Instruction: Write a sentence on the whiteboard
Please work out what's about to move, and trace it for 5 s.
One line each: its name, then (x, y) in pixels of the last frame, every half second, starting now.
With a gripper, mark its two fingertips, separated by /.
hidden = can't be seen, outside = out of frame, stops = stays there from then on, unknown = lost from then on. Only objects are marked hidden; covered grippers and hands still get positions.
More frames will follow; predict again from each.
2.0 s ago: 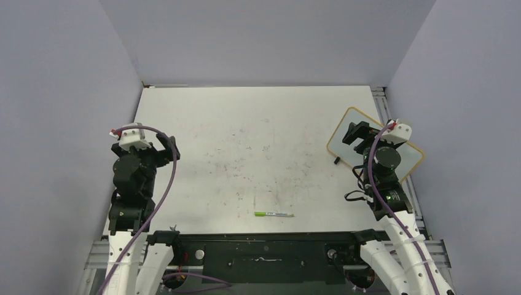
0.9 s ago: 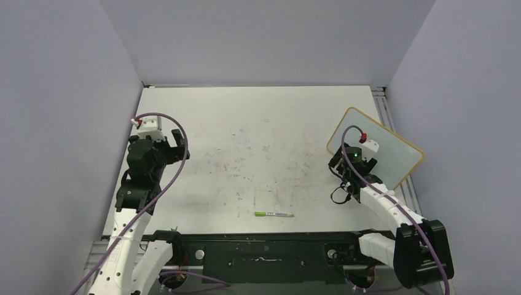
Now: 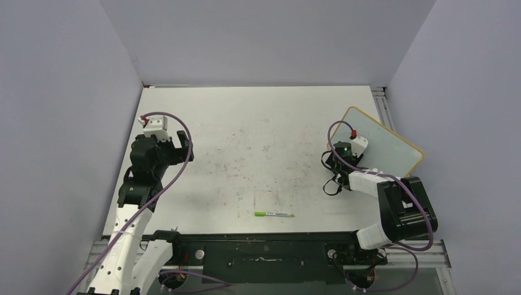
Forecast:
yellow-framed whiteboard: (375, 148) (376, 148) (376, 147) (358, 145) (334, 144) (310, 143) (284, 147) (272, 151) stops
robot's left gripper: (164, 144)/(191, 142) (166, 145)/(192, 143) (168, 145)/(194, 144) (170, 145)/(196, 144) (172, 145)/(197, 144) (172, 145)/(198, 145) (173, 145)/(198, 145) (178, 146)/(202, 147) (209, 154)/(231, 165) (250, 191)/(259, 212) (257, 202)/(261, 215)
robot's right gripper: (334, 158)/(344, 163) (335, 157)/(342, 161) (335, 157)/(339, 159) (323, 158)/(327, 160) (303, 160)/(307, 161) (278, 166)/(282, 166) (256, 174)/(260, 173) (243, 180)/(255, 177) (252, 172)/(275, 166) (301, 141)/(324, 141) (312, 140)/(335, 141)

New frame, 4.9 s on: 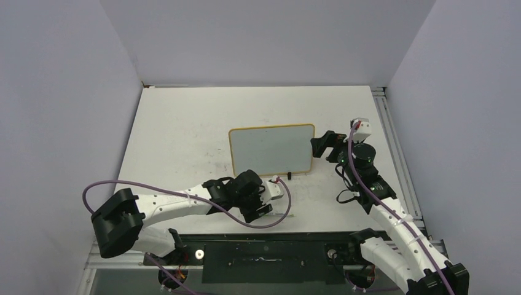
white marker pen: (275, 214) (275, 214) (275, 214) (275, 214) (275, 212) (273, 211) (273, 202) (276, 199) (278, 202) stops
robot's left gripper: (256, 201)/(260, 216) (260, 204)/(264, 214) (260, 208)/(263, 216) (258, 211)/(261, 217) (260, 211)/(262, 215) (258, 212)/(258, 214) (258, 207)/(259, 209) (261, 204)/(262, 206) (263, 207)/(263, 209) stops
robot's right gripper: (312, 139)/(335, 141) (313, 143)/(336, 144) (315, 144)/(338, 145) (316, 144)/(339, 146) (317, 145)/(340, 147) (321, 144)/(344, 146) (298, 165)/(316, 162) (282, 190)/(290, 184) (280, 198)/(284, 194) (280, 201)/(281, 199) (279, 203)/(280, 200)

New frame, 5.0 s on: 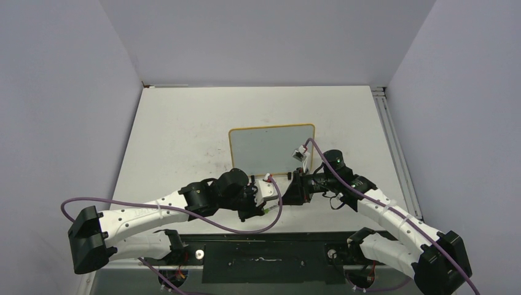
white marker pen: (280, 205) (280, 206) (276, 185) (273, 164) (269, 142) (271, 145) (271, 147) (271, 148) (270, 150) (269, 146) (276, 145)
green marker cap: (265, 211) (265, 212) (261, 187) (257, 162) (253, 138) (254, 141) (254, 142) (253, 144) (253, 145) (242, 138) (227, 139)
robot's left gripper: (264, 210)/(264, 212) (263, 212)/(264, 214) (259, 183)/(268, 200) (249, 144)/(260, 157) (256, 137)/(259, 145) (254, 135)/(256, 137) (254, 134)/(254, 136) (252, 136)/(253, 138) (251, 138)/(252, 139) (239, 129)/(239, 131) (227, 130)/(228, 131)
robot's right gripper: (279, 203)/(280, 201) (278, 205)/(279, 204) (277, 186)/(278, 185) (278, 149)/(279, 147) (278, 143)/(278, 141) (276, 147)/(277, 144) (276, 147)/(277, 144) (275, 149)/(276, 146) (275, 149)/(275, 147) (276, 147)/(277, 145) (281, 148)/(282, 145)

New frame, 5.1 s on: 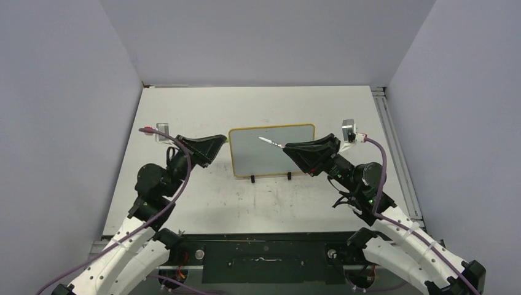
white marker pen: (278, 145) (281, 146) (282, 147) (284, 148) (285, 148) (287, 148) (287, 148) (272, 155) (258, 159) (260, 152) (262, 153)
green marker cap: (222, 140) hidden (221, 189) (223, 195) stops
robot's left gripper: (222, 134)/(224, 135) (223, 176)/(225, 175) (221, 188)/(224, 187) (220, 193)/(224, 192) (212, 193)/(228, 188) (202, 169)/(222, 163) (196, 133)/(217, 133) (217, 127)/(230, 135) (222, 135)/(231, 140) (228, 139)/(235, 143) (238, 151)/(242, 153)
robot's right gripper: (285, 147)/(286, 144) (287, 148)/(289, 146) (287, 148)/(289, 146) (288, 149)/(290, 147) (288, 150)/(291, 148) (292, 148)/(295, 146) (292, 147)/(295, 146) (266, 160)/(269, 158) (253, 160)/(256, 158) (258, 150)/(261, 149) (263, 153)/(266, 151)

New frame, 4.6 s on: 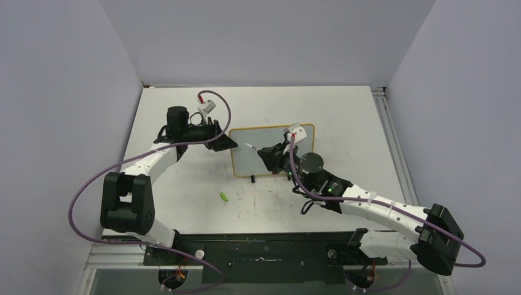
white marker pen: (261, 152) (263, 154) (262, 157) (255, 160) (251, 156) stops
robot's left gripper: (232, 140)/(237, 144) (241, 157)/(245, 160) (235, 156)/(239, 159) (231, 156)/(234, 158) stops
robot's right gripper: (259, 151)/(262, 149) (264, 153)/(266, 151) (261, 157)/(264, 155) (252, 158)/(255, 156) (248, 153)/(251, 151) (248, 154)/(250, 151) (248, 157)/(251, 155) (248, 157)/(251, 155) (247, 160)/(250, 158) (248, 159)/(251, 156) (247, 152)/(251, 150)

